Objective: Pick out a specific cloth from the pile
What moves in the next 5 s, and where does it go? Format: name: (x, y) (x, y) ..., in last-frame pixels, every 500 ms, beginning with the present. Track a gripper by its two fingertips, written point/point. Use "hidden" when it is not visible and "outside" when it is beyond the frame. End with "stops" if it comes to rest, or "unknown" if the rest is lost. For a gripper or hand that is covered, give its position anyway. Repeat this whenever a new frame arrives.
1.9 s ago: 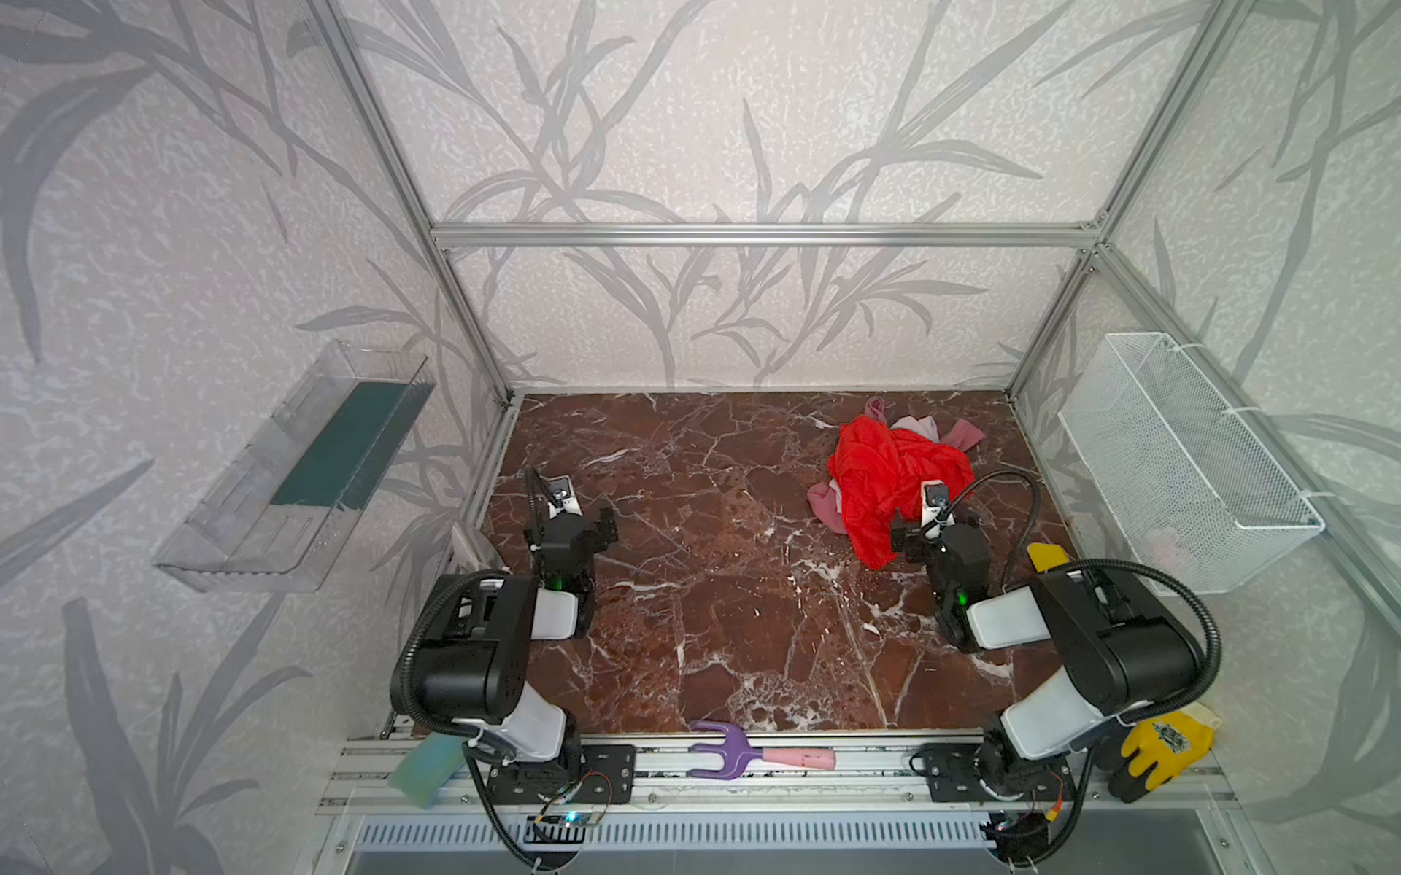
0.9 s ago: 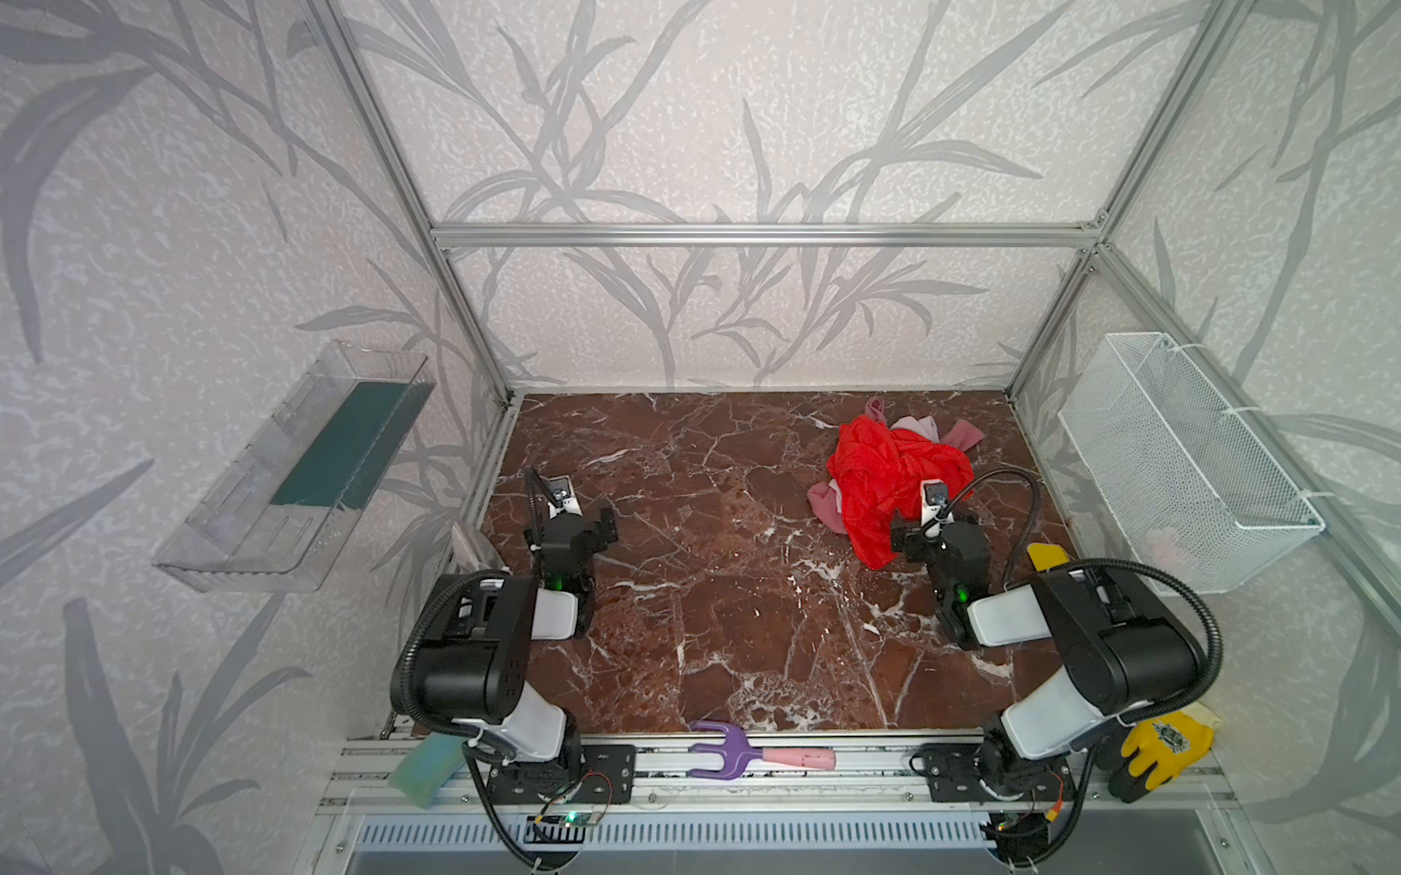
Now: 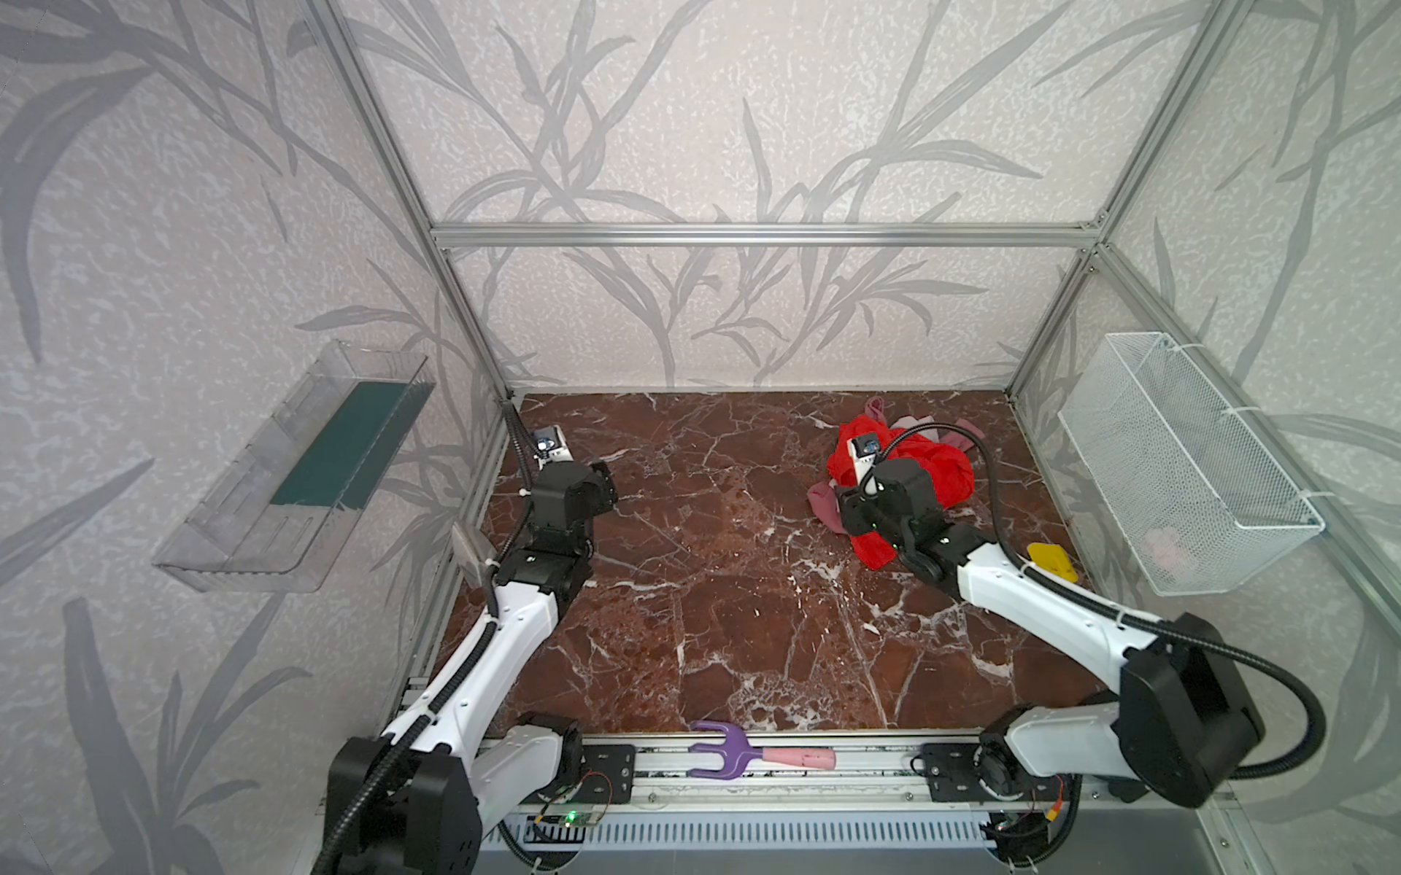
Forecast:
dark pink cloth: (862, 477) (862, 477) (862, 477) (862, 477) (847, 465) (843, 447) (843, 429) (792, 448) (708, 492) (624, 536) (606, 549)
bright red cloth: (893, 481) (893, 481) (893, 481) (893, 481) (891, 478) (902, 461) (914, 443) stops
pale mauve cloth: (915, 435) (915, 435) (915, 435) (915, 435) hidden hidden (900, 470) stops
robot's left gripper: (554, 474)/(597, 460) (575, 501)/(616, 487) (576, 505)/(616, 491) (576, 505)/(616, 492) (577, 501)/(617, 487) (577, 496)/(617, 483) (573, 487)/(614, 473) (545, 471)/(589, 456) (506, 497)/(555, 479) (495, 517)/(547, 498) (533, 513)/(580, 497)
robot's right gripper: (836, 488)/(865, 479) (809, 511)/(827, 505) (807, 513)/(830, 507) (825, 504)/(825, 504) (855, 440)/(855, 440) (881, 385)/(882, 385) (878, 337)/(878, 337) (804, 297)/(804, 297) (676, 361)/(676, 361) (573, 504)/(583, 497) (604, 519)/(624, 502)

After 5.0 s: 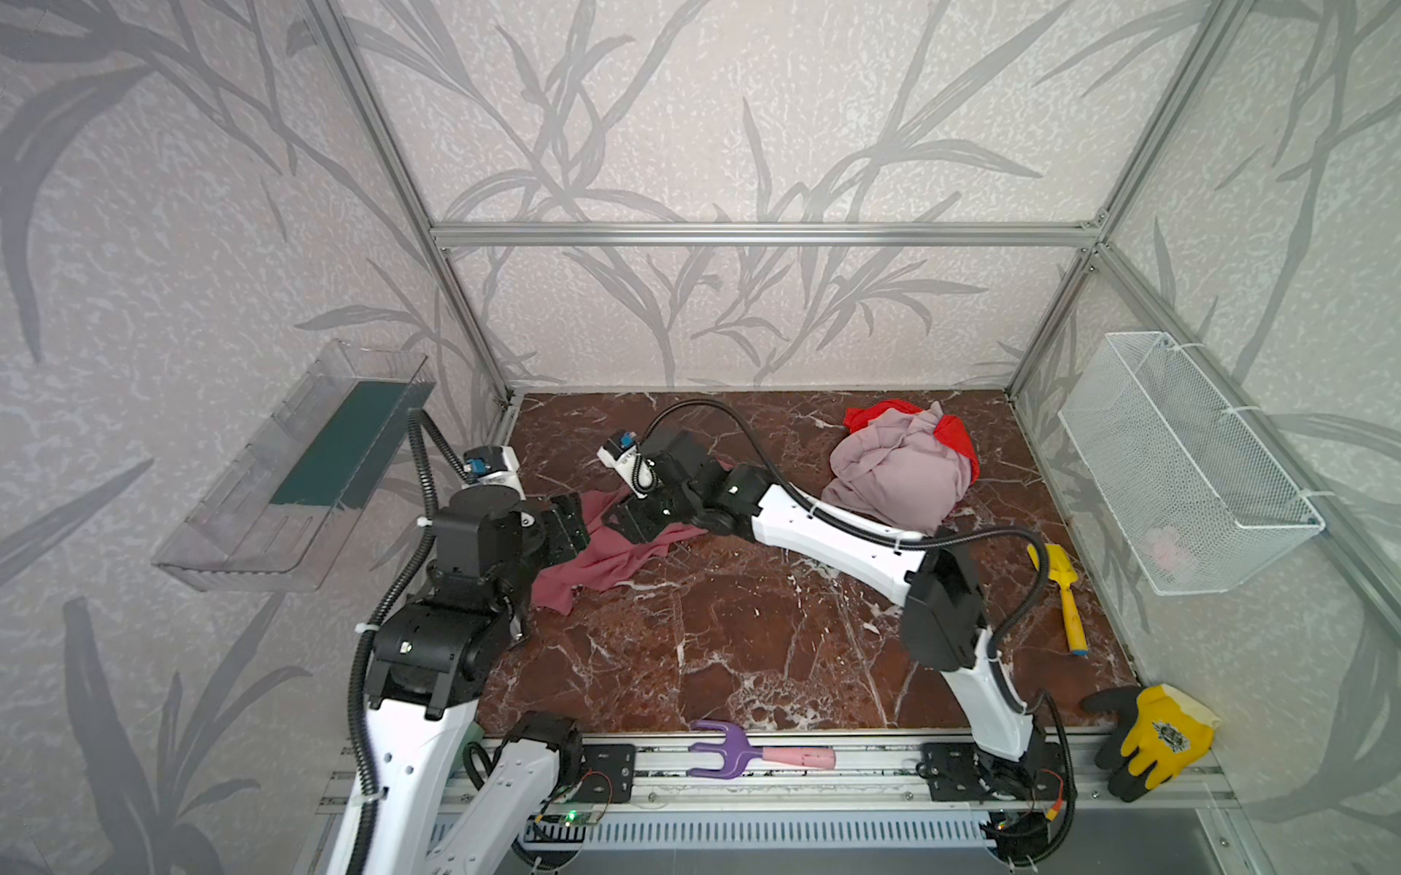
dark pink cloth: (606, 549) (641, 523) (641, 523) (641, 523) (641, 523) (641, 523) (641, 523) (647, 518) (660, 506) (664, 502) (655, 515)
robot's left gripper: (533, 513)/(580, 497) (597, 500)/(634, 489) (661, 480)/(694, 476) (696, 454)/(724, 454) (712, 466)/(738, 469) (721, 468)/(742, 471) (723, 469)/(732, 470) (728, 466)/(728, 466) (732, 406)/(732, 406) (691, 414)/(692, 414) (617, 470)/(618, 470)
robot's right gripper: (604, 519)/(624, 502) (756, 522)/(778, 511) (833, 535)/(859, 527) (866, 542)/(895, 537) (862, 549)/(891, 545) (865, 545)/(893, 542) (864, 544)/(892, 542) (864, 544)/(892, 542) (864, 542)/(891, 541) (857, 539)/(883, 538) (843, 533)/(867, 532)

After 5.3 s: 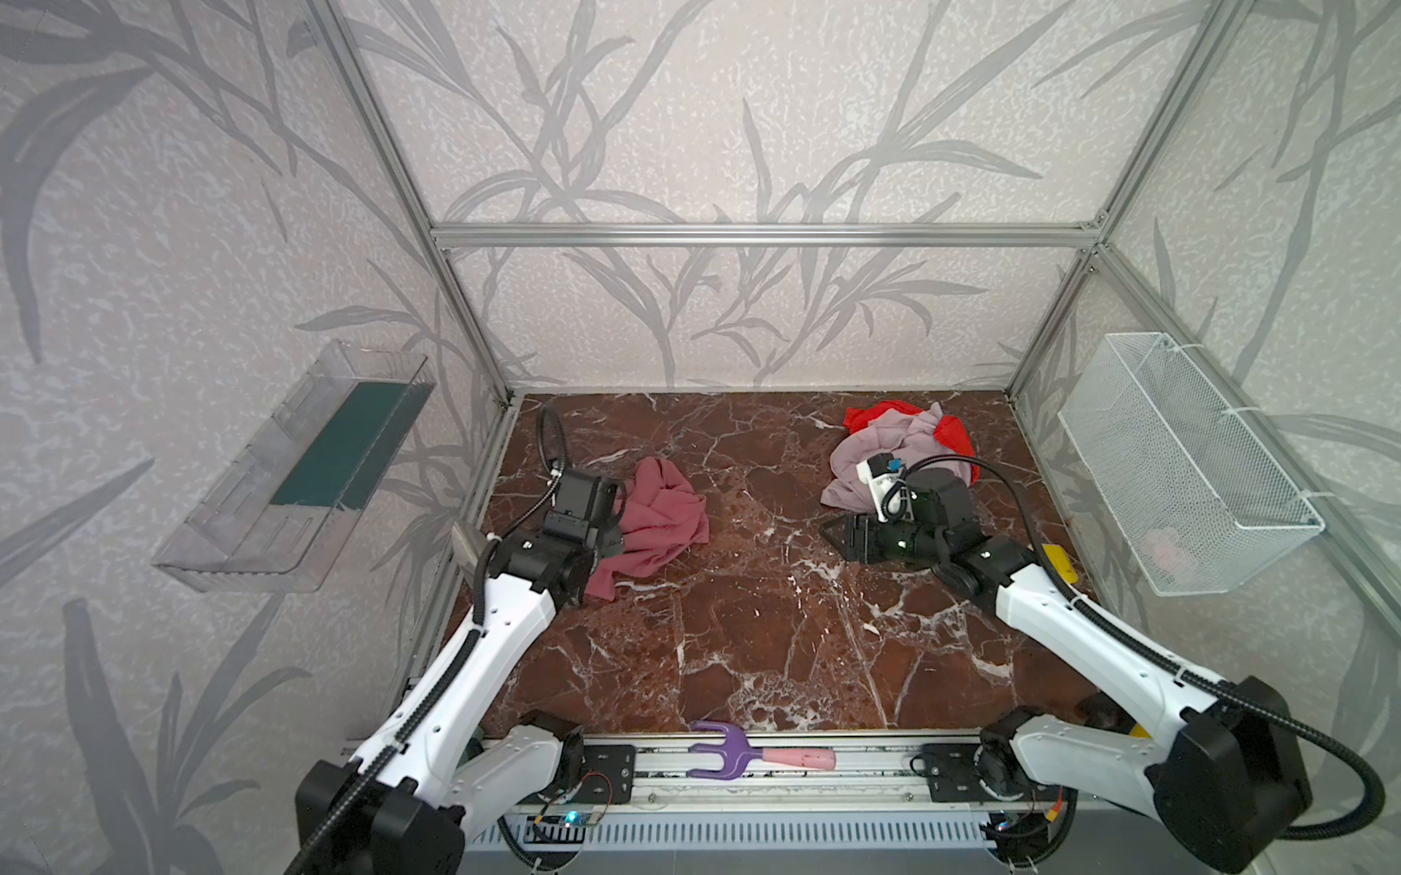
robot's left gripper: (587, 528)/(588, 528) (558, 568)/(580, 557) (618, 521)/(639, 516) (703, 536)/(717, 536) (702, 543)/(718, 542) (698, 526)/(714, 526) (705, 528)/(705, 528) (683, 471)/(684, 471) (611, 540)/(611, 540) (608, 561)/(610, 560) (595, 550)/(614, 542)
robot's right gripper: (818, 529)/(842, 526) (792, 544)/(815, 537) (795, 541)/(819, 534) (807, 542)/(831, 535) stops

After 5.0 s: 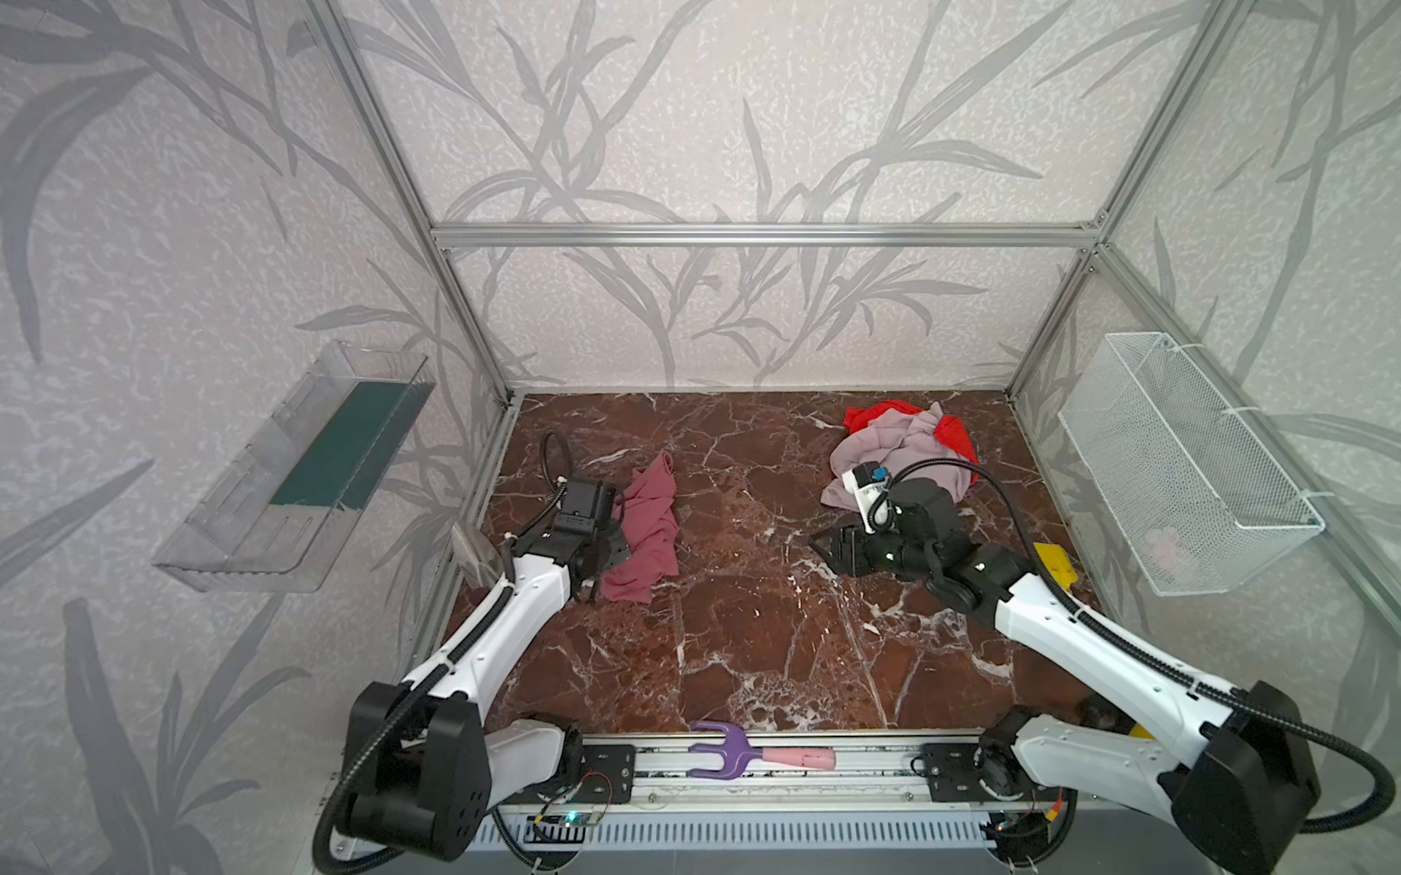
dark pink cloth: (639, 532) (639, 532) (637, 533) (615, 509) (593, 486) (578, 475) stops
robot's left gripper: (595, 550)/(614, 542) (641, 523)/(658, 518) (644, 530)/(660, 524) (615, 504)/(628, 496) (582, 479)/(593, 470) (576, 474)/(587, 464) (603, 466)/(617, 458) (548, 497)/(595, 480) (532, 505)/(582, 492) (544, 518)/(592, 507) (545, 510)/(596, 498)
robot's right gripper: (809, 541)/(834, 534) (813, 541)/(839, 535) (814, 545)/(841, 539) (806, 531)/(833, 526) (794, 516)/(821, 511) (793, 513)/(820, 508) (833, 512)/(863, 505) (914, 521)/(958, 520) (924, 514)/(969, 514) (914, 508)/(958, 507) (908, 508)/(954, 506)

